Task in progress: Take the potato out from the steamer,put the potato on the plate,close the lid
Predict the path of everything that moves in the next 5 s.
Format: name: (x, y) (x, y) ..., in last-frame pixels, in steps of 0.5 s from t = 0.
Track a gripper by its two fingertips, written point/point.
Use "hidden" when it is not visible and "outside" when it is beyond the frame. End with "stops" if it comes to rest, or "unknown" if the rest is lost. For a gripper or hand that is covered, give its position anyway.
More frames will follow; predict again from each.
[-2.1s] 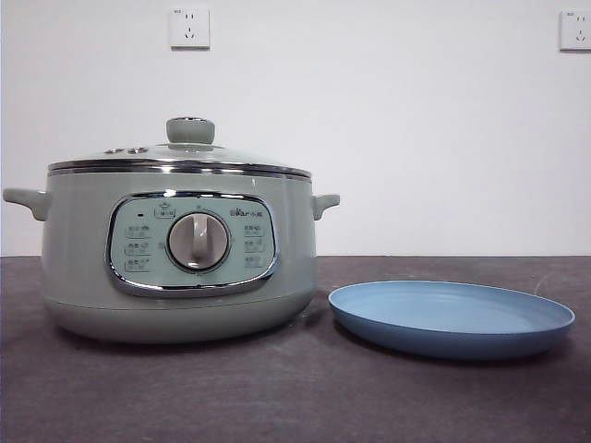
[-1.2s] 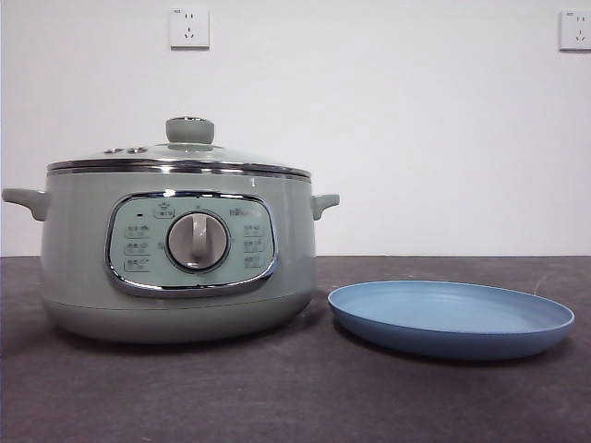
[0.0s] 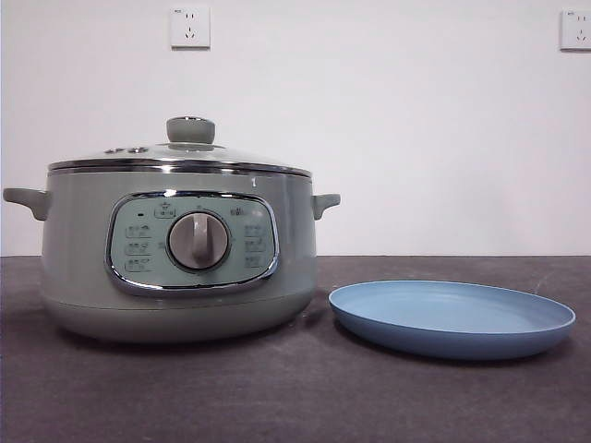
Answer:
glass steamer lid with knob: (180, 155) (180, 155) (180, 155) (180, 155) (180, 155) (179, 155) (177, 146) (171, 107) (140, 11) (99, 4) (87, 3)
left gripper: outside outside outside (139, 33)/(189, 21) (168, 122)/(220, 103) (169, 146)/(220, 138) (170, 125)/(215, 124) (166, 108)/(212, 107) outside outside outside
right gripper: outside outside outside outside outside outside outside outside outside (229, 32)/(296, 38) (153, 154)/(227, 160)

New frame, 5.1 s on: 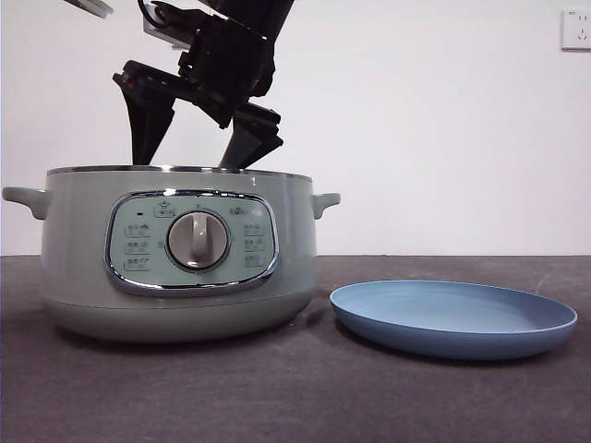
glass steamer lid with knob: (85, 3) (97, 2) (103, 2) hidden (150, 0) (151, 0) (152, 0) hidden (164, 49) (186, 123) (185, 149)
orange-brown potato: hidden hidden (205, 170) hidden (437, 146) (448, 264) (459, 294) stops
left gripper: outside outside outside outside outside outside outside outside outside (176, 97)/(218, 93) (179, 126)/(222, 126)
right gripper: (138, 179)/(213, 185) (162, 182)/(222, 177) (178, 177)/(224, 166) outside (405, 158)/(461, 143) (415, 276)/(473, 262) (415, 251)/(486, 247) (425, 106)/(512, 123) (445, 15)/(534, 42) outside outside

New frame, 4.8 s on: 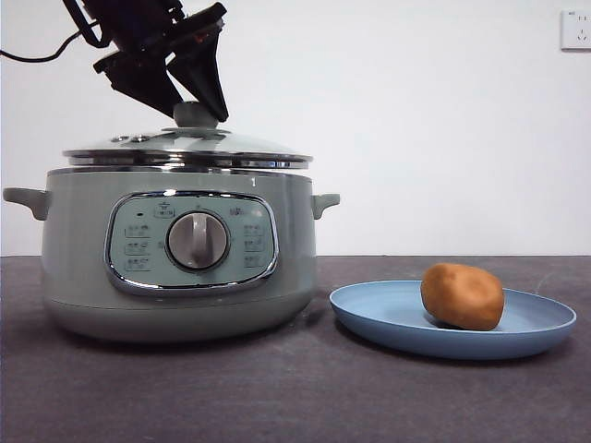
glass steamer lid with knob: (189, 144) (179, 154) stops
left gripper: (182, 120)/(224, 120) (174, 134)/(219, 134) (170, 141)/(221, 138) (147, 44)/(195, 26) outside outside outside outside outside outside outside

